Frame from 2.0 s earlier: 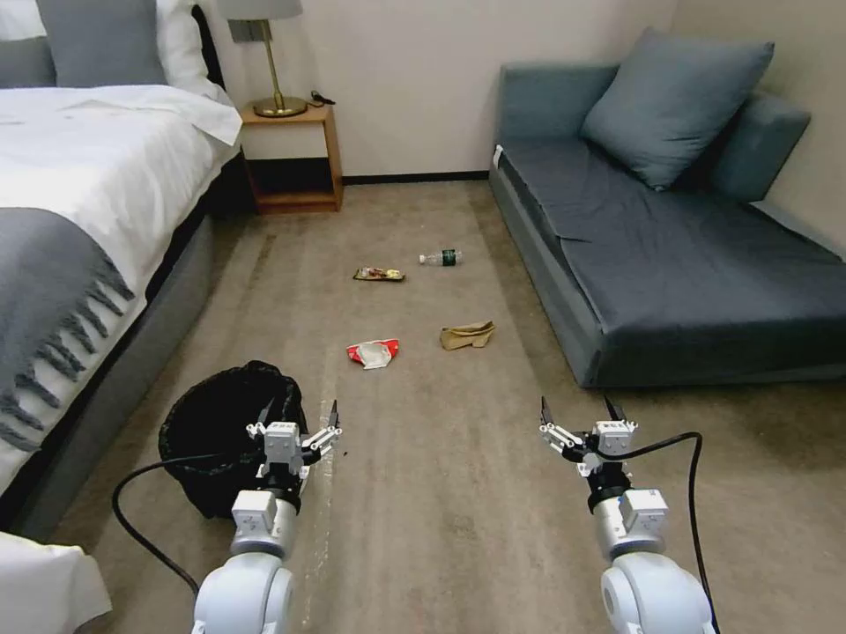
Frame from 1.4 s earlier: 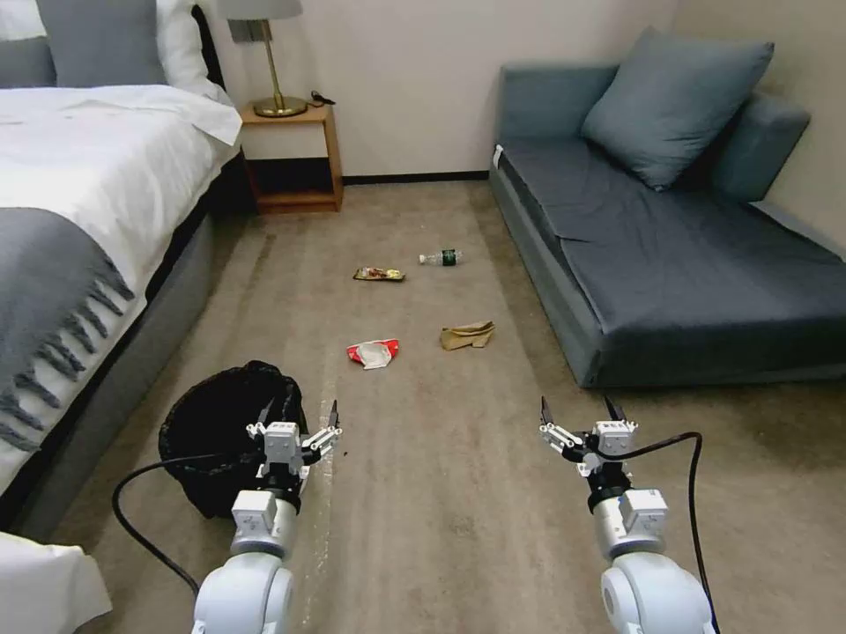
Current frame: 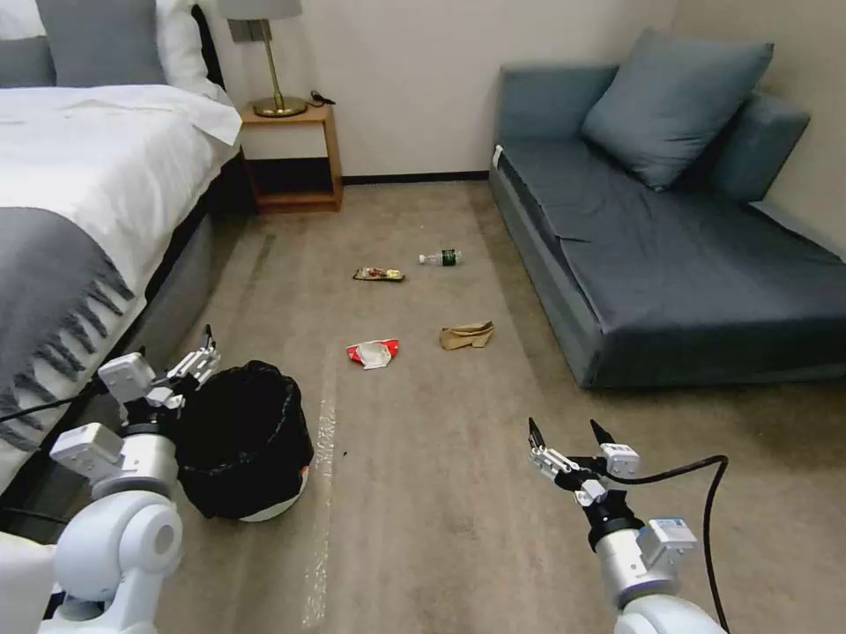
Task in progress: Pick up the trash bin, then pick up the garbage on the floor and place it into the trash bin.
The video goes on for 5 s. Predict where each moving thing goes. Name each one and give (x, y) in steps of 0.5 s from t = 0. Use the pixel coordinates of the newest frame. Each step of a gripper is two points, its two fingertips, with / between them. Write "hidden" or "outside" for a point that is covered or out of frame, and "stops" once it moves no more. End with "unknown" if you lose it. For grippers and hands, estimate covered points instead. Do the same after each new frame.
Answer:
trash bin with black liner: (237, 441) (237, 441) (237, 441) (237, 441) (237, 441) (237, 439) (219, 424) (197, 411) (192, 417) stops
red and white wrapper: (373, 353) (373, 353) (373, 353) (373, 353) (373, 353) (375, 353) (373, 353) (373, 353) (373, 353) (372, 359) (371, 372)
crumpled brown paper bag: (467, 336) (467, 336) (467, 336) (467, 336) (467, 336) (469, 337) (467, 336) (467, 336) (467, 336) (467, 342) (468, 354)
robot's left gripper: (146, 351)/(209, 328) (145, 386)/(206, 364) (136, 428)/(194, 407) (143, 453)/(196, 429) (165, 450)/(189, 439) (179, 446)/(183, 444) (158, 410)/(162, 408) (130, 386)/(135, 385) (129, 399)/(134, 398) stops
robot's right gripper: (593, 424)/(533, 421) (592, 422)/(532, 419) (587, 420)/(528, 416) (591, 419)/(532, 414) (593, 413)/(535, 408) (608, 406)/(551, 399) (595, 400)/(539, 394) stops

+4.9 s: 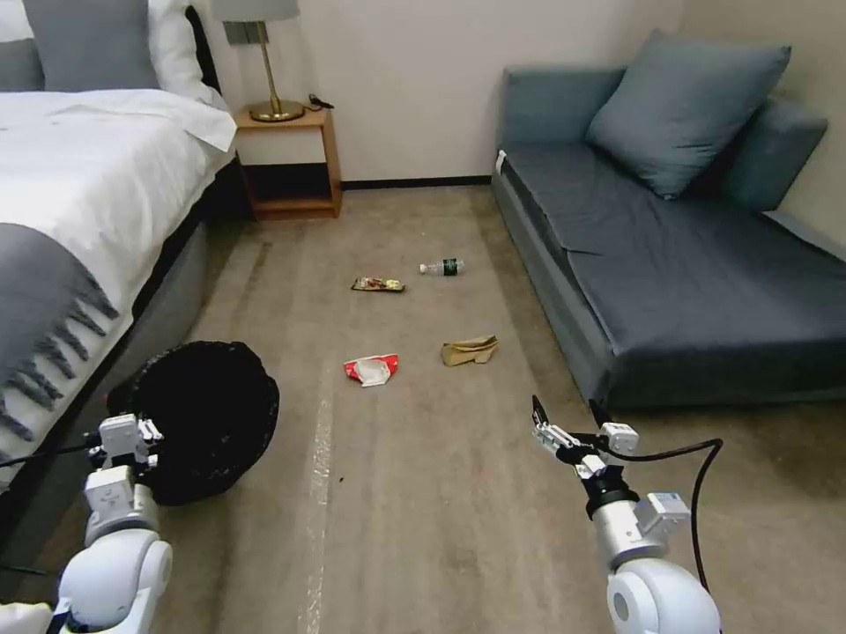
red and white wrapper: (371, 370) (368, 383) (366, 399) (363, 422) (360, 448) (357, 475) (354, 505) (352, 527) stops
crumpled brown paper bag: (468, 351) (468, 363) (470, 379) (473, 399) (476, 422) (479, 448) (483, 476) (486, 495) stops
yellow snack wrapper: (378, 285) (376, 293) (374, 303) (372, 316) (370, 331) (368, 347) (366, 364) (365, 375) stops
robot's right gripper: (592, 403)/(537, 398) (584, 399)/(529, 397) (575, 400)/(520, 400) (570, 401)/(516, 403) (565, 406)/(512, 409) (568, 407)/(514, 408) (564, 407)/(511, 409) (546, 401)/(495, 409) (513, 383)/(472, 404) (431, 373)/(400, 401) (374, 439)/(351, 480)

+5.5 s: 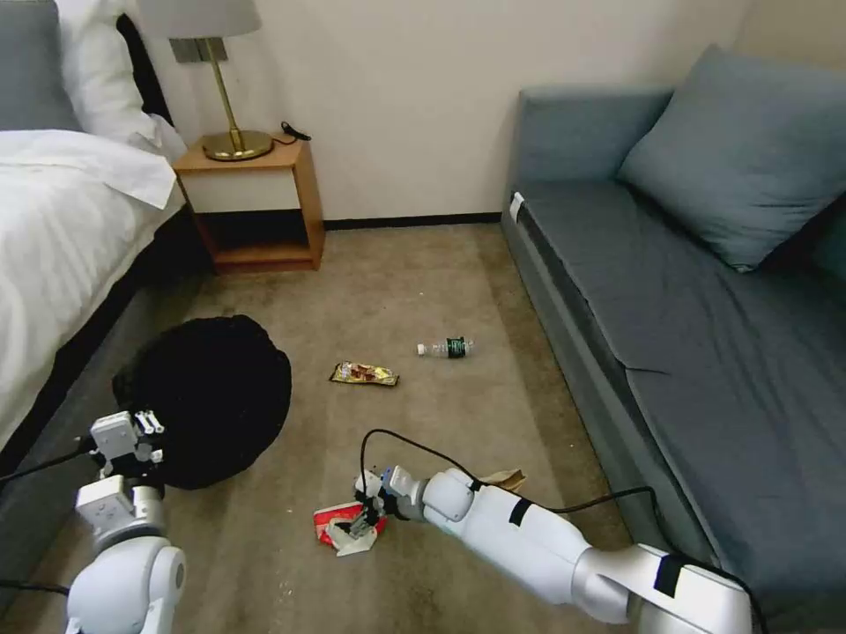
trash bin with black liner: (202, 402) (202, 423) (204, 425) (204, 431) (204, 436) (209, 436) (216, 422) stops
red and white wrapper: (352, 524) (352, 524) (349, 526) (350, 524) (354, 466) (305, 385) (235, 371) (211, 402) (228, 434) (235, 446) (234, 446)
robot's left gripper: (134, 396)/(138, 394) (132, 417)/(137, 415) (134, 420)/(139, 418) (133, 426)/(137, 425) (133, 429)/(138, 428) (139, 428)/(144, 427) (145, 409)/(150, 408) (148, 401)/(153, 400) (147, 409)/(151, 408) stops
robot's right gripper: (355, 480)/(335, 525) (356, 500)/(341, 541) (353, 517)/(348, 532) (356, 523)/(356, 523) (355, 463)/(354, 463) (340, 353)/(340, 353) (208, 383)/(208, 383) (235, 393)/(232, 396) (244, 385)/(213, 412) (278, 371)/(235, 414) (394, 401)/(375, 447)

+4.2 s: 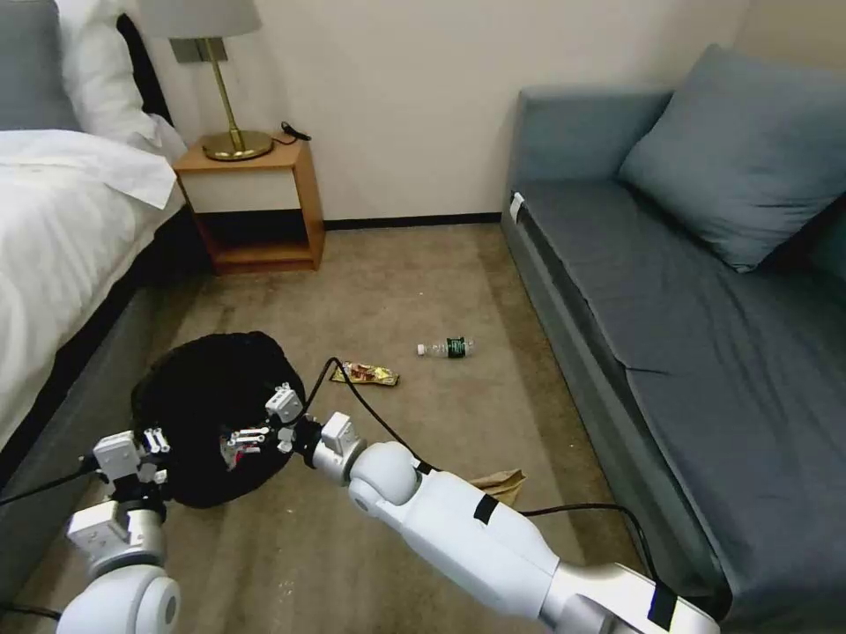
crumpled brown paper bag: (486, 493) (486, 493) (486, 493) (486, 493) (484, 493) (466, 480) (430, 445) (325, 388) (224, 386) (216, 406) (224, 403)
robot's right gripper: (250, 383)/(212, 419) (328, 369)/(292, 411) (425, 436)/(419, 485) (465, 460)/(464, 508) (473, 471)/(471, 498) (468, 493)/(468, 496) (448, 473)/(448, 473) (311, 366)/(311, 367) (218, 368)/(218, 368) (224, 391)/(204, 407) (230, 385)/(182, 428)

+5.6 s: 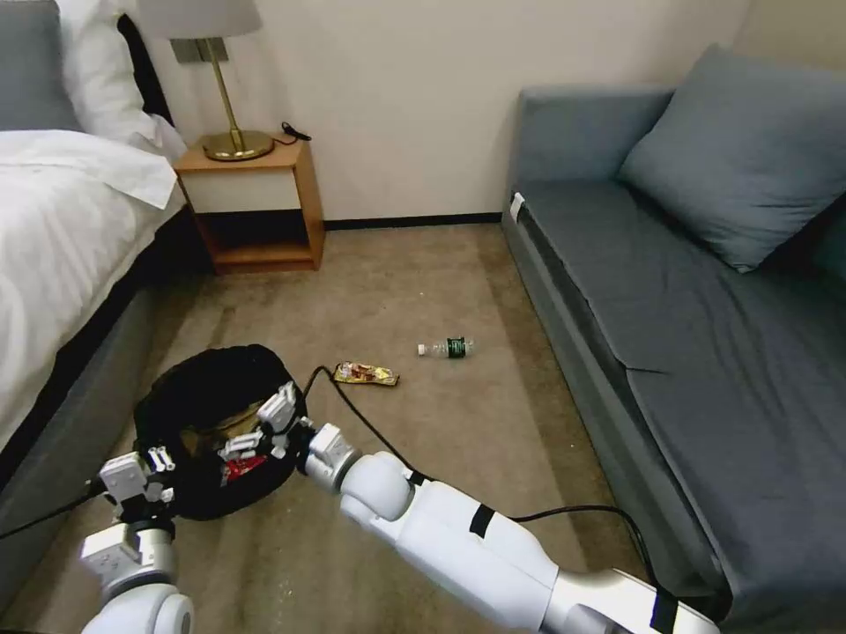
trash bin with black liner: (218, 432) (204, 439) (200, 442) (202, 442) (203, 443) (205, 445) (205, 448) (205, 449) (203, 449) (199, 446) (196, 442)
red and white wrapper: (239, 465) (225, 470) (221, 472) (223, 473) (224, 472) (226, 474) (226, 478) (226, 479) (223, 479) (219, 476) (217, 473)
crumpled brown paper bag: (222, 429) (207, 436) (202, 440) (204, 441) (204, 440) (208, 443) (207, 445) (206, 447) (204, 447) (200, 444) (198, 441)
yellow snack wrapper: (365, 375) (365, 375) (365, 375) (365, 377) (363, 386) (361, 398) (359, 414) (358, 435) (355, 456) (354, 470) (354, 470)
robot's left gripper: (149, 428)/(153, 427) (132, 431)/(137, 430) (130, 438)/(134, 436) (131, 440)/(136, 438) (134, 440)/(138, 439) (135, 442)/(140, 440) (136, 447)/(140, 446) (136, 447)/(141, 445) (135, 447)/(140, 446) (130, 442)/(134, 440) (124, 436)/(128, 434)
robot's right gripper: (257, 379)/(208, 425) (353, 360)/(308, 385) (395, 371)/(354, 391) (395, 374)/(354, 394) (394, 372)/(353, 393) (394, 374)/(353, 395) (396, 376)/(356, 398) (398, 379)/(359, 401) (395, 381)/(356, 405) (376, 376)/(343, 407) (361, 411)/(338, 447)

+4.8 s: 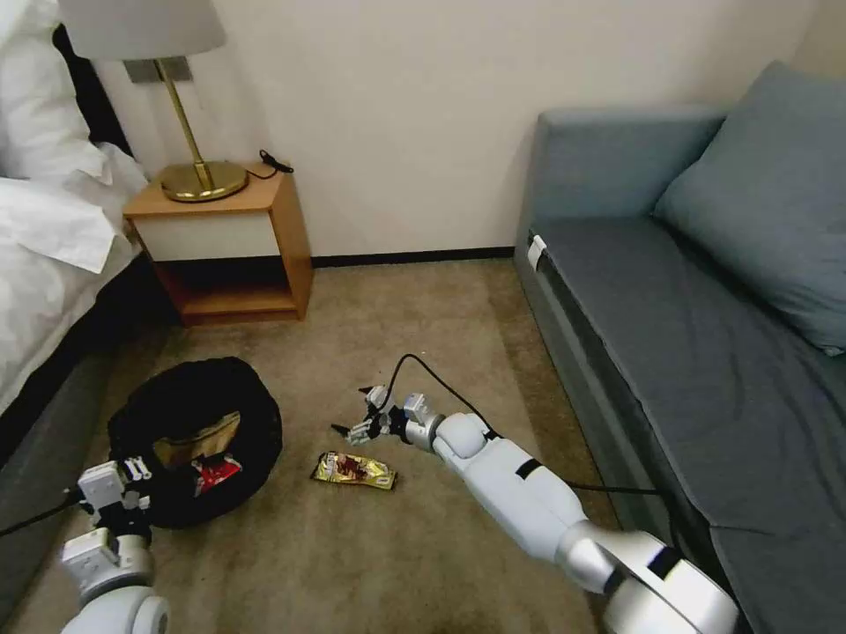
trash bin with black liner: (196, 442) (194, 444) (178, 458) (171, 459) (173, 459) (173, 459) (170, 467) (176, 467) (188, 456) (196, 445) (196, 442)
red and white wrapper: (215, 473) (214, 476) (198, 490) (192, 491) (194, 490) (194, 491) (191, 497) (197, 497) (211, 485) (221, 475) (221, 474)
crumpled brown paper bag: (197, 441) (195, 444) (178, 458) (174, 459) (175, 458) (176, 458) (173, 464) (178, 464) (191, 452) (201, 441) (202, 439)
yellow snack wrapper: (354, 470) (354, 470) (354, 470) (354, 470) (353, 471) (354, 472) (354, 462) (325, 408) (223, 373) (199, 411) (189, 431)
robot's left gripper: (124, 439)/(128, 437) (121, 445)/(126, 444) (103, 457)/(108, 455) (99, 454)/(103, 453) (99, 452)/(104, 450) (104, 453)/(109, 452) (97, 460)/(102, 458) (102, 463)/(106, 462) (115, 450)/(120, 448) stops
robot's right gripper: (360, 392)/(333, 428) (394, 434)/(374, 469) (394, 439)/(376, 475) (371, 453)/(354, 494) (383, 460)/(368, 501) (385, 472)/(378, 494) (384, 482)/(384, 482) (361, 424)/(361, 424) (236, 410)/(236, 410) (215, 456)/(215, 456) (222, 471)/(222, 472)

